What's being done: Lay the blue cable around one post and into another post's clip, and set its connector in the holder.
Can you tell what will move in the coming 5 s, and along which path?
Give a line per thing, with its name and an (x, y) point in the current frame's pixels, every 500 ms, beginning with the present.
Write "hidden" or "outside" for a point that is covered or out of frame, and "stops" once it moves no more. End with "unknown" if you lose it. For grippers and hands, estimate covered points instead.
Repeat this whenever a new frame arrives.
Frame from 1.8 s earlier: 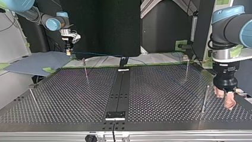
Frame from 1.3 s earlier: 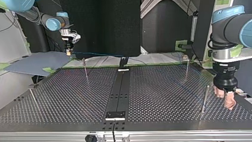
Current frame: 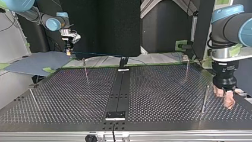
robot's left gripper: (224, 94) (202, 85) (175, 73) (158, 62) (144, 49) (133, 38) (115, 34) (102, 27) (100, 31) (100, 38) (98, 39)

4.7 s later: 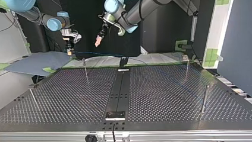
blue cable: (155, 71) (155, 71) (155, 71) (155, 71) (155, 71) (155, 71) (155, 71) (154, 71) (152, 71) (150, 72) (149, 73)
robot's left gripper: (99, 40) (99, 41) (99, 44) (103, 47) (103, 49) (103, 52) (106, 57) (102, 57) (100, 56) (103, 55) (103, 60)
robot's right gripper: (71, 52) (71, 52) (72, 52) (72, 52) (72, 53) (72, 52) (72, 52) (70, 53) (68, 56) (61, 57) (59, 59)

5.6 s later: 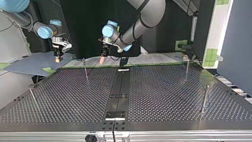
robot's left gripper: (102, 60) (103, 60) (101, 63) (94, 62) (99, 53) (103, 55) (105, 59) (105, 61) (107, 63) (108, 67) (107, 66)

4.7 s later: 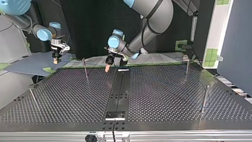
robot's left gripper: (108, 67) (105, 65) (103, 59) (105, 60) (102, 57) (101, 57) (101, 57) (101, 57) (103, 56) (109, 62) (114, 62)

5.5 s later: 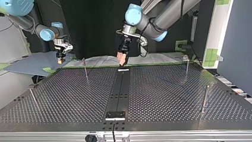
robot's left gripper: (121, 57) (140, 55) (150, 62) (161, 69) (173, 66) (185, 73) (194, 79) (197, 85) (202, 85) (208, 89) (208, 93)

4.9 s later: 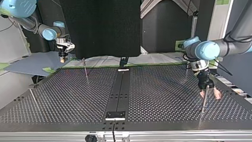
blue cable: (151, 73) (151, 73) (150, 73) (149, 75) (147, 77) (142, 78) (138, 78) (135, 78) (132, 77) stops
robot's left gripper: (209, 94) (205, 92) (204, 92) (203, 92) (202, 92) (202, 92) (202, 92) (202, 92) (201, 92) (201, 92) (199, 91)
robot's right gripper: (64, 60) (64, 60) (63, 61) (62, 62) (61, 67) (53, 73) (42, 78) (39, 76) (36, 77) (35, 78) (34, 78)

